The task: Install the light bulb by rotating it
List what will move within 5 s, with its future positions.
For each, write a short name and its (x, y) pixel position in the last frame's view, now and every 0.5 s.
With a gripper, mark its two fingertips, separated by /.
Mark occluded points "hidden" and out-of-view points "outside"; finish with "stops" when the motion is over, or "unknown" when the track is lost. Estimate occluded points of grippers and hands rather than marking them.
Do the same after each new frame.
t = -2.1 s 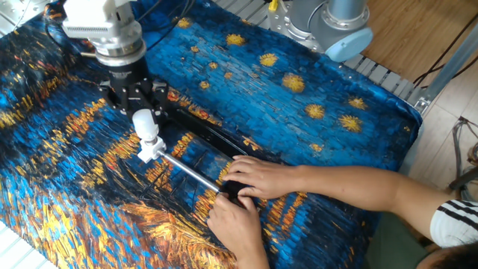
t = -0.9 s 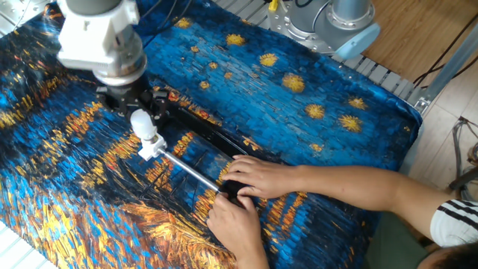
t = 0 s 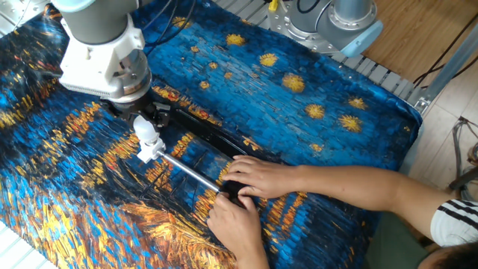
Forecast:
gripper: (152, 129)/(145, 128) (151, 130)/(144, 129) (150, 132)/(144, 131) (147, 134)/(141, 134) (145, 137)/(139, 136) (143, 137)/(138, 137) (145, 135)/(141, 134) (146, 132)/(142, 131) (146, 132)/(143, 130) (147, 129)/(144, 128) (149, 127)/(146, 126)

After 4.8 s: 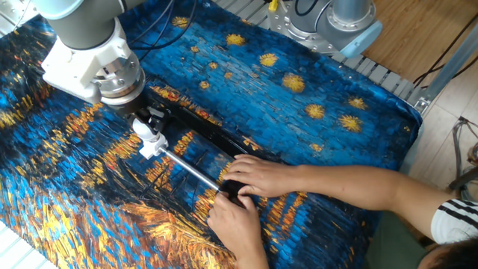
gripper: (148, 127)/(145, 126) (149, 125)/(146, 124) (149, 125)/(146, 124) (148, 127)/(145, 126) (147, 129)/(144, 127) (148, 132)/(144, 129) (154, 132)/(136, 121) (160, 130)/(131, 117) (159, 124)/(127, 117) (162, 122)/(126, 124) (160, 122)/(125, 130)

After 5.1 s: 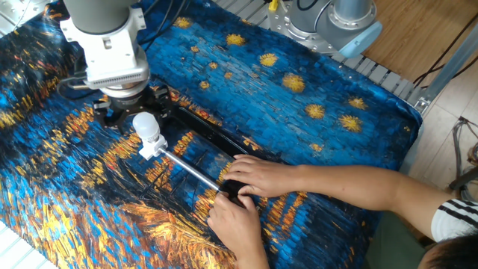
gripper: (160, 122)/(125, 131) (161, 119)/(126, 129) (160, 119)/(127, 129) (159, 122)/(130, 131) (160, 124)/(133, 132) (159, 126)/(136, 132) (161, 128)/(140, 133) (159, 131)/(141, 134) (155, 135)/(139, 135) (155, 135)/(135, 133) (160, 130)/(128, 127)

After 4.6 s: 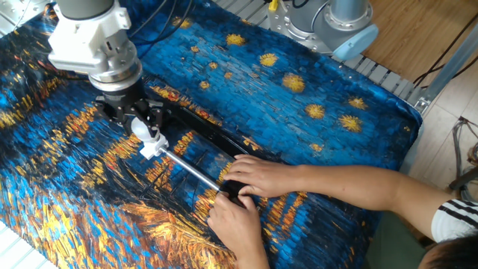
gripper: (155, 135)/(135, 133) (160, 130)/(128, 127) (164, 125)/(130, 124) (166, 119)/(130, 126) (166, 121)/(130, 134) (163, 121)/(129, 136) (166, 119)/(134, 134) (168, 116)/(139, 129) (168, 116)/(142, 127) (163, 122)/(144, 129) (156, 126)/(142, 131)

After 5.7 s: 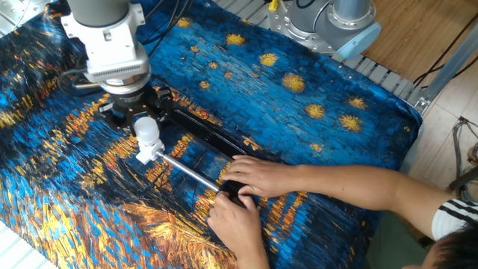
white light bulb: (146, 132) (144, 133) (143, 135) (143, 135) (141, 136) (140, 136) (139, 137) (150, 129) (154, 126) stops
gripper: (148, 130)/(139, 133) (138, 134)/(131, 135) (136, 136)/(130, 136) (134, 136)/(129, 136) (125, 142)/(121, 141) (149, 136)/(121, 130) (156, 128)/(128, 123) (162, 122)/(132, 122) (172, 117)/(138, 126) (170, 116)/(137, 127) (169, 113)/(136, 125)

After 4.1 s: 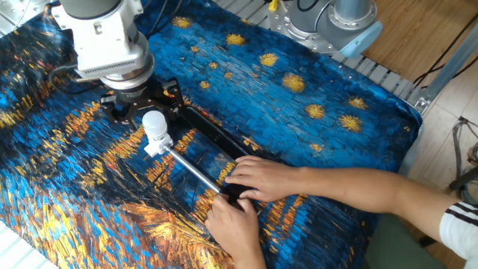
gripper: (173, 117)/(138, 126) (170, 116)/(136, 127) (169, 113)/(136, 125) (169, 109)/(136, 122) (169, 106)/(136, 120) (169, 108)/(137, 123) (167, 112)/(135, 128) (166, 113)/(136, 130) (167, 113)/(138, 130) stops

